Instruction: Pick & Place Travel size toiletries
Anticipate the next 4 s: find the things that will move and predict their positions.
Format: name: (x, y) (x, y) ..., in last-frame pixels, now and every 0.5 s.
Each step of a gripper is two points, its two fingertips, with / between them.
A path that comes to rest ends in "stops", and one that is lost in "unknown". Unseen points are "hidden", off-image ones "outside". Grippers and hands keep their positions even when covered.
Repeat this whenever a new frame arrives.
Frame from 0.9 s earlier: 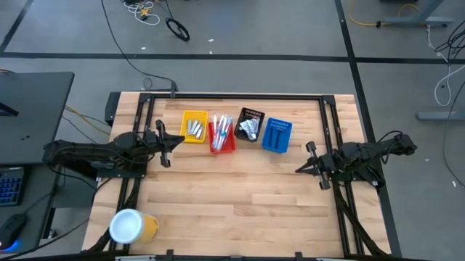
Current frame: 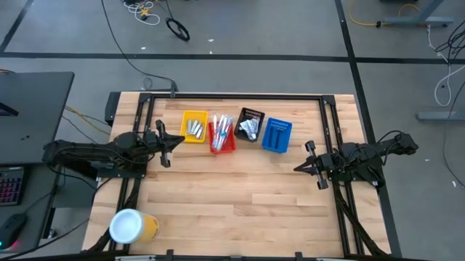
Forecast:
robot's left gripper: (185, 137)/(185, 138) (185, 138)/(185, 138) (185, 137)/(185, 138) (189, 137)/(189, 138) (188, 156)/(187, 157) (182, 154)/(182, 155) stops

